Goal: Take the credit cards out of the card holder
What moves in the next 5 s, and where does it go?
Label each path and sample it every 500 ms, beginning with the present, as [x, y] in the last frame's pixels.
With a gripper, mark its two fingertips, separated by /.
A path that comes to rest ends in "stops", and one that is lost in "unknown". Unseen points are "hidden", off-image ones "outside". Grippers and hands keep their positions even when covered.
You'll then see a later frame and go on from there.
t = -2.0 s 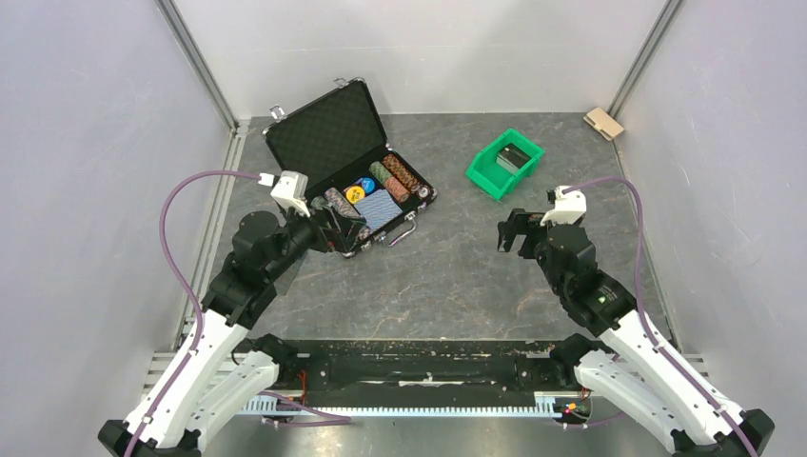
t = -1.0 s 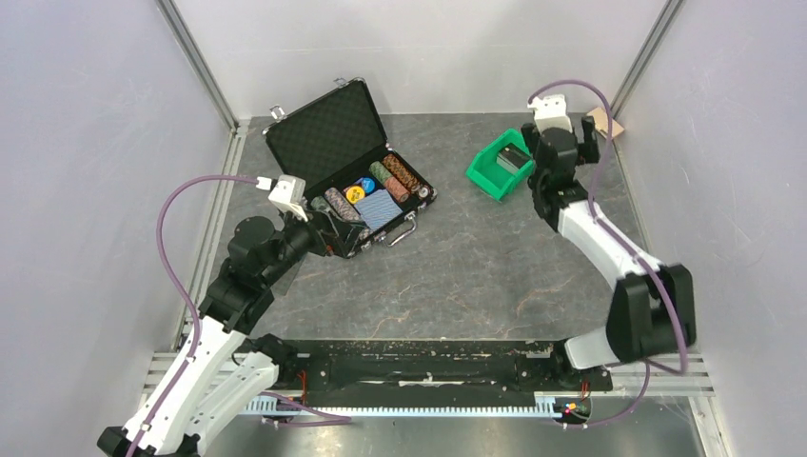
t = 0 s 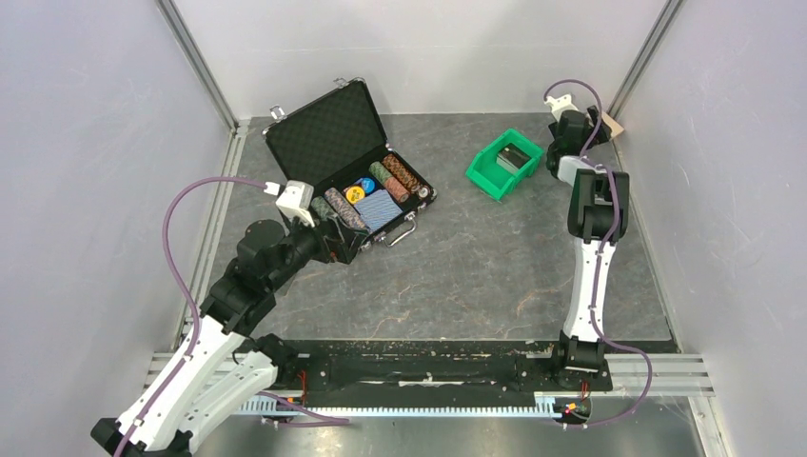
robot's right gripper: [584, 138]/[610, 128] [590, 131]/[611, 118] [592, 126]/[603, 119] [605, 129]/[605, 129] [601, 138]/[601, 138] [605, 107]/[618, 102] [599, 128]/[612, 120] [603, 125]/[608, 122] [606, 126]/[606, 126] [620, 121]/[620, 121] [597, 120]/[597, 120]

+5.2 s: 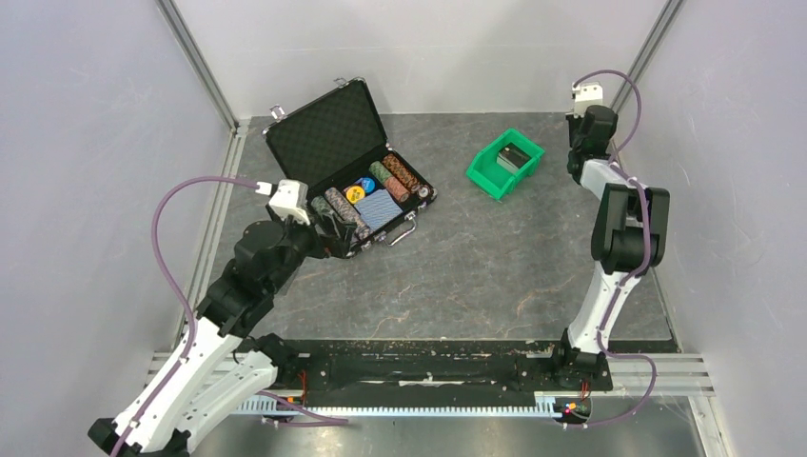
tan card holder: hidden hidden hidden [451, 275] [460, 270] [458, 278] [449, 288] [448, 288] [447, 288] [443, 293] [441, 299]
robot's left gripper: [320, 217]/[354, 222] [315, 217]/[350, 221] [314, 219]/[349, 223] [315, 221]/[351, 225] [328, 235]/[363, 237] [337, 242]/[370, 244] [347, 249]/[377, 252] [342, 243]/[373, 247] [338, 242]/[370, 247] [359, 259]/[385, 261] [414, 285]/[427, 287]
robot's right gripper: [589, 127]/[589, 127] [565, 193]/[565, 193] [483, 256]/[483, 256] [458, 278]/[458, 278] [478, 263]/[478, 263] [473, 272]/[473, 272] [464, 270]/[477, 268] [447, 279]/[460, 276] [453, 282]/[454, 281] [447, 288]/[447, 288] [448, 290]/[448, 290]

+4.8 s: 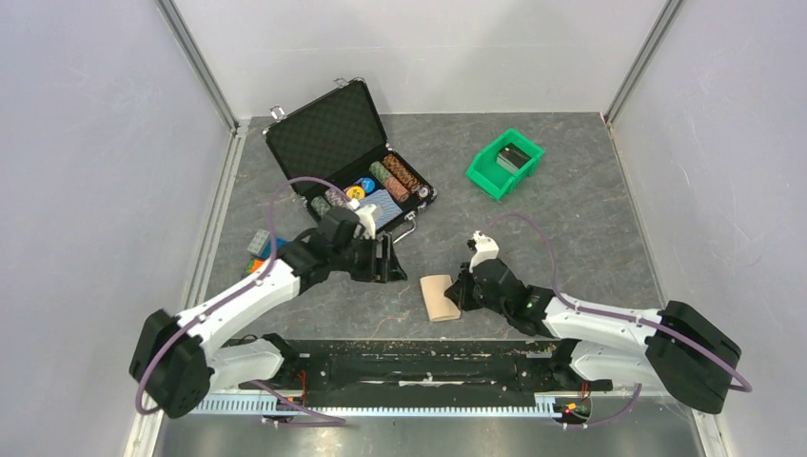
robot's left gripper: [385, 275]/[406, 277] [429, 294]/[437, 294] [411, 281]/[423, 282] [387, 272]/[401, 272] [387, 273]/[401, 273] [387, 273]/[401, 273] [391, 278]/[406, 278] [405, 287]/[418, 287] [431, 300]/[441, 301] [436, 301]/[445, 302] [422, 295]/[440, 296]

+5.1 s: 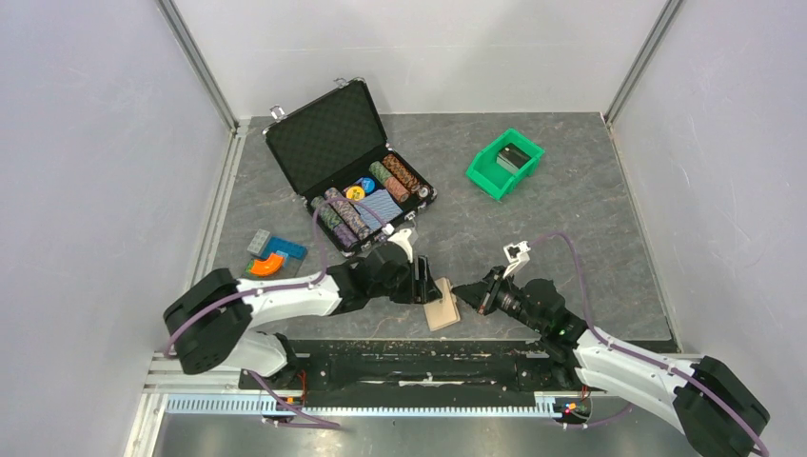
robot's left gripper: [421, 293]/[441, 294] [419, 288]/[443, 289] [424, 291]/[443, 292] [409, 289]/[420, 290] [395, 299]/[407, 300] [398, 298]/[405, 299] [402, 306]/[402, 306] [406, 305]/[406, 305] [407, 306]/[407, 306] [404, 305]/[408, 305] [396, 299]/[414, 299]
robot's right gripper: [453, 289]/[453, 289] [449, 292]/[449, 292] [450, 290]/[450, 290] [461, 291]/[461, 291] [467, 285]/[476, 284] [441, 281]/[450, 279] [439, 298]/[454, 295] [434, 305]/[444, 303] [425, 304]/[432, 302] [430, 304]/[436, 303] [442, 302]/[453, 299]

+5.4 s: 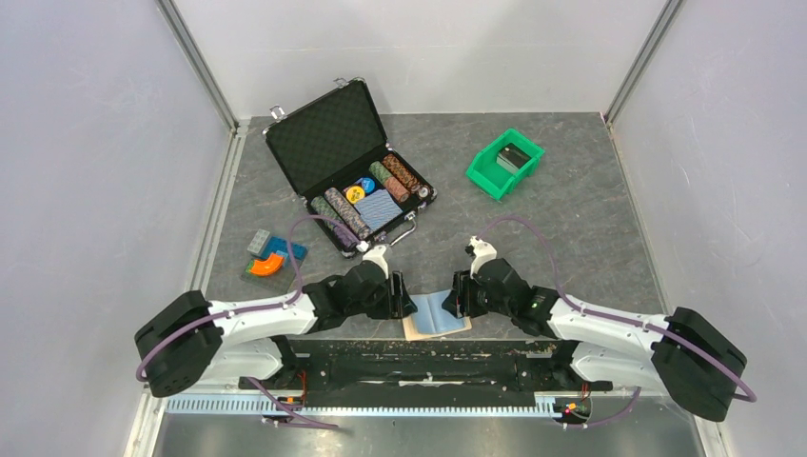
robot's right gripper: [444, 304]/[456, 300] [444, 306]/[456, 303] [434, 308]/[444, 305] [427, 311]/[434, 309] [436, 302]/[446, 299] [447, 306]/[458, 303] [445, 306]/[456, 303] [438, 310]/[447, 308] [453, 305]/[465, 303] [449, 307]/[461, 304] [446, 309]/[456, 308]

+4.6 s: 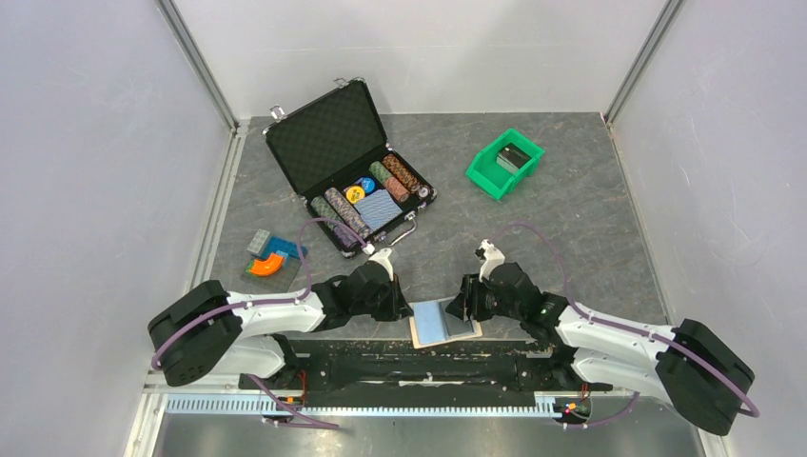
robot's right gripper: [446, 309]/[457, 307] [448, 307]/[458, 305] [454, 307]/[465, 305] [458, 308]/[469, 305] [454, 313]/[464, 310] [450, 312]/[460, 310] [440, 310]/[451, 307] [434, 315]/[442, 313] stops

